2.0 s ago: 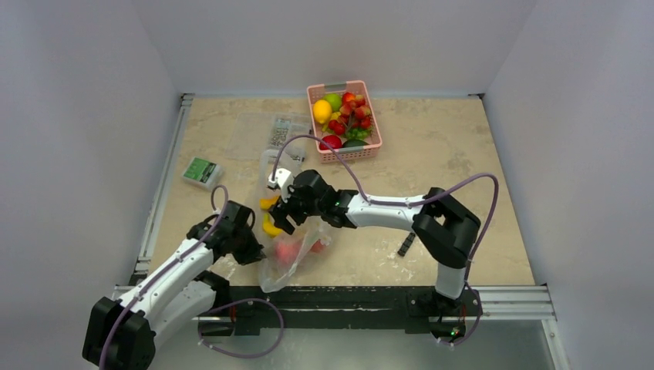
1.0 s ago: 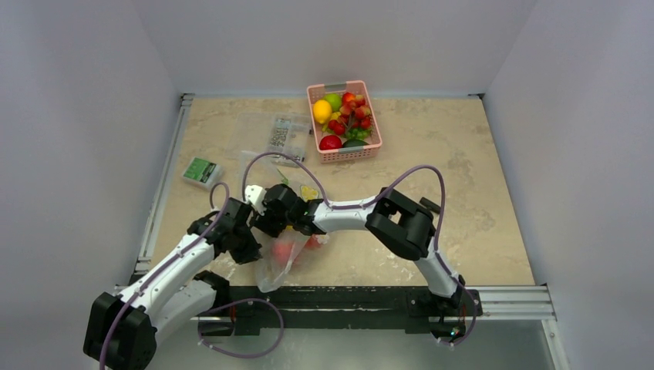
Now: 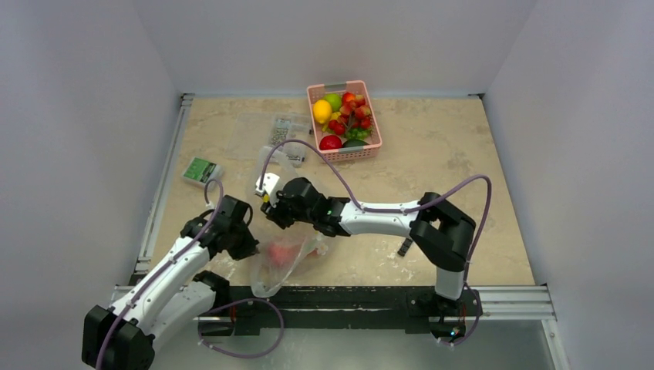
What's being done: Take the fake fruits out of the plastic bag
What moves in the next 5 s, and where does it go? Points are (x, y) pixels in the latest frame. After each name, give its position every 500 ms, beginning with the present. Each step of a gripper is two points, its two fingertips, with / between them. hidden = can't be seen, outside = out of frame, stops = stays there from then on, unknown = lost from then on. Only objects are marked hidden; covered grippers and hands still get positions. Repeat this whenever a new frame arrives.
clear plastic bag: (290, 227) (290, 227) (290, 229) (288, 230) (274, 220) (268, 215) stops
yellow banana: (279, 206) (275, 209) (278, 213) (280, 220) (267, 226) (292, 186) (332, 139) (329, 124) stops
orange mango: hidden hidden hidden (276, 202) (260, 203) (252, 202) stops
red apple: (280, 253) (281, 252) (279, 251) (279, 250) (274, 249) (269, 246) stops
small red-orange fruit: (311, 248) (307, 246) (305, 246) (304, 244) (295, 234) (290, 226) stops
robot's left gripper: (257, 251)/(257, 251) (249, 245)/(262, 238) (226, 203)/(256, 202) (245, 167)/(271, 173) (245, 167)/(245, 167) (224, 161)/(224, 161) (223, 162)/(223, 162) (224, 164)/(224, 164) stops
robot's right gripper: (268, 215)/(271, 207) (257, 214)/(260, 206) (261, 216)/(264, 208) (263, 230)/(265, 222) (253, 239)/(252, 231) (260, 213)/(259, 204) (320, 122)/(327, 120) (311, 97)/(318, 98) (309, 99)/(320, 99) (310, 90)/(335, 87) (308, 132)/(329, 127)

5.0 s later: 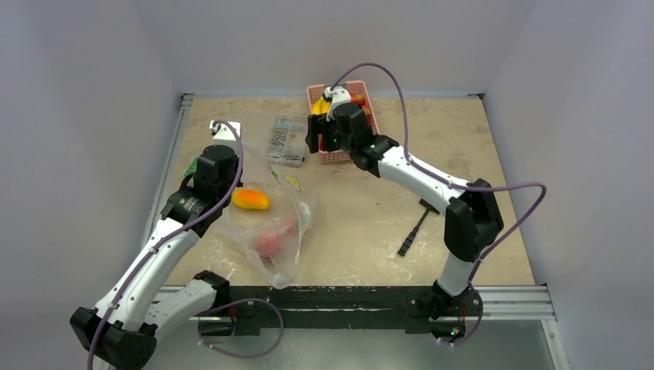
orange mango: (250, 199) (250, 199) (249, 198) (248, 197) (248, 199) (249, 199) (252, 192) (258, 199) (291, 186) (347, 129) (367, 118)
robot's right gripper: (307, 138)/(326, 133) (272, 213)/(285, 193) (245, 210)/(257, 189) (239, 205)/(253, 183) (243, 210)/(255, 189) (247, 205)/(254, 192) (254, 202)/(262, 189) (257, 211)/(265, 197) (284, 211)/(292, 196) (340, 138)/(356, 138) (362, 112)/(375, 118)

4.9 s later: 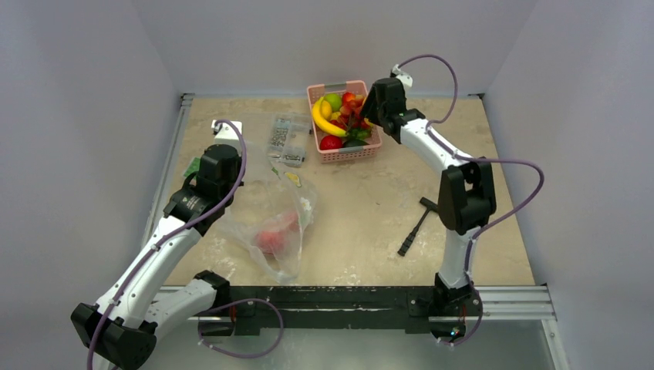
clear plastic bag: (269, 215) (269, 215) (269, 215) (269, 215) (267, 213) (267, 213) (270, 215) (279, 224) (283, 215) (282, 208) (285, 214)
small red-orange fruit: (288, 221) (288, 221) (288, 221) (288, 221) (288, 221) (288, 221) hidden hidden (292, 234) (291, 231) hidden
robot's left gripper: (229, 164)/(229, 164) (229, 164)/(229, 164) (230, 164)/(230, 164) (230, 165)/(236, 166) (213, 195)/(242, 189) (237, 252)/(256, 235) (247, 265)/(260, 240) (253, 271)/(263, 246) (262, 258)/(272, 230) (263, 254)/(269, 223) (266, 249)/(274, 221)
robot's right gripper: (364, 110)/(377, 116) (350, 125)/(362, 131) (347, 127)/(370, 133) (317, 158)/(342, 150) (293, 188)/(312, 171) (273, 221)/(286, 202) (259, 237)/(266, 211) (285, 241)/(287, 235) (279, 231)/(279, 231) (275, 226)/(275, 226) (280, 240)/(280, 240)

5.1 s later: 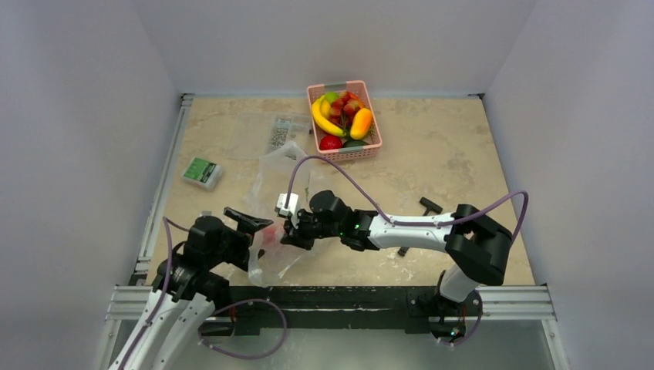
clear plastic bag: (286, 216) (288, 217) (291, 217) (291, 227) (289, 233) (289, 231) (284, 223) (276, 209) (272, 209) (273, 208) (279, 207)
red apple: (274, 236) (275, 235) (283, 228) (284, 229) (280, 228) (275, 224) (277, 218) (275, 187) (306, 126) (344, 92) (354, 82)
small red-orange fruit: hidden hidden hidden hidden (304, 236) (301, 234) (298, 231) (286, 223) (281, 222) (280, 222) (286, 218)
robot's left gripper: (264, 250)/(270, 223) (272, 244)/(280, 223) (273, 236)/(273, 236) (268, 249)/(268, 249) (267, 251)/(267, 251) (268, 248)/(268, 248) (257, 231)/(257, 231) (248, 217)/(248, 217) (231, 232)/(244, 219) (221, 235)/(245, 214) (242, 233)/(259, 219)
robot's right gripper: (281, 241)/(281, 241) (275, 244)/(275, 244) (274, 248)/(278, 232) (269, 230)/(277, 218) (275, 234)/(291, 213) (269, 229)/(283, 211) (268, 223)/(279, 207) (256, 212)/(268, 195) (280, 140)/(299, 125) (339, 90)/(358, 89) (344, 76)/(359, 77)

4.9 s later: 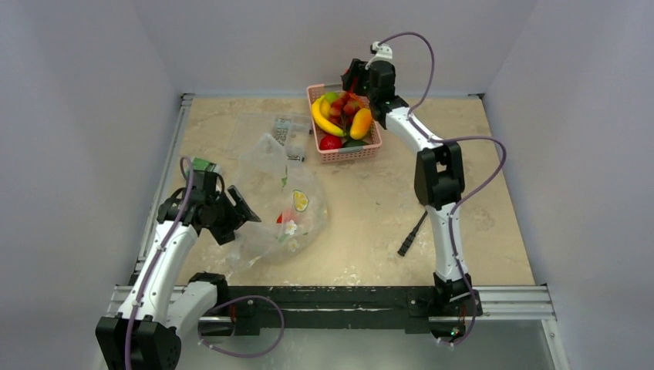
clear plastic bag: (279, 207) (283, 205) (285, 205) (286, 205) (286, 204) (287, 204) (287, 205) (288, 208) (290, 210) stops
robot's left gripper: (241, 235)/(258, 220) (248, 231)/(263, 219) (250, 232)/(269, 218) (253, 233)/(269, 220) (260, 229)/(267, 224) (265, 226)/(267, 225) (270, 228)/(270, 228) (270, 230)/(270, 230) stops
robot's right gripper: (344, 76)/(360, 78) (344, 79)/(359, 81) (345, 85)/(363, 87) (344, 88)/(368, 89) (336, 89)/(364, 93) (305, 168)/(330, 155) (263, 211)/(272, 203) (278, 210)/(289, 201) (289, 219)/(304, 205) (295, 222)/(305, 214) (279, 215)/(289, 206)

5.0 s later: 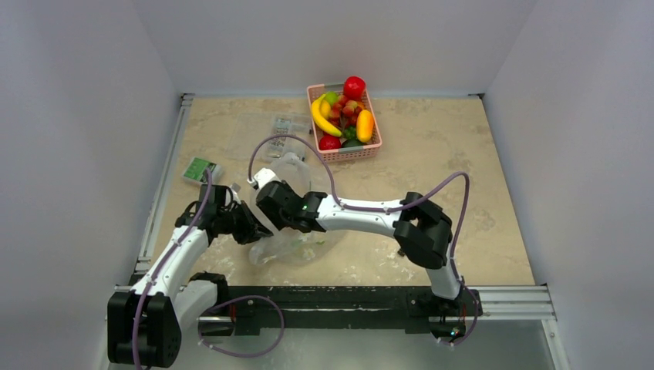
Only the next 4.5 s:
small red-orange fruit: hidden hidden (271, 172) (344, 102) (357, 106) (353, 124) (350, 131) stops
robot's left gripper: (271, 234)/(271, 234) (261, 236)/(273, 225) (227, 244)/(248, 222) (218, 236)/(242, 217) (231, 228)/(255, 213) (234, 227)/(257, 212) (233, 228)/(256, 213) (231, 222)/(256, 210) (207, 202)/(237, 195) (190, 201)/(221, 199)
robot's right gripper: (277, 214)/(287, 205) (259, 193)/(270, 184) (261, 175)/(274, 165) (334, 90)/(348, 88) (353, 109)/(364, 109) (348, 120)/(359, 120) (345, 126)/(358, 127) (341, 127)/(368, 126) (375, 121)/(408, 125) (428, 153)/(458, 159)

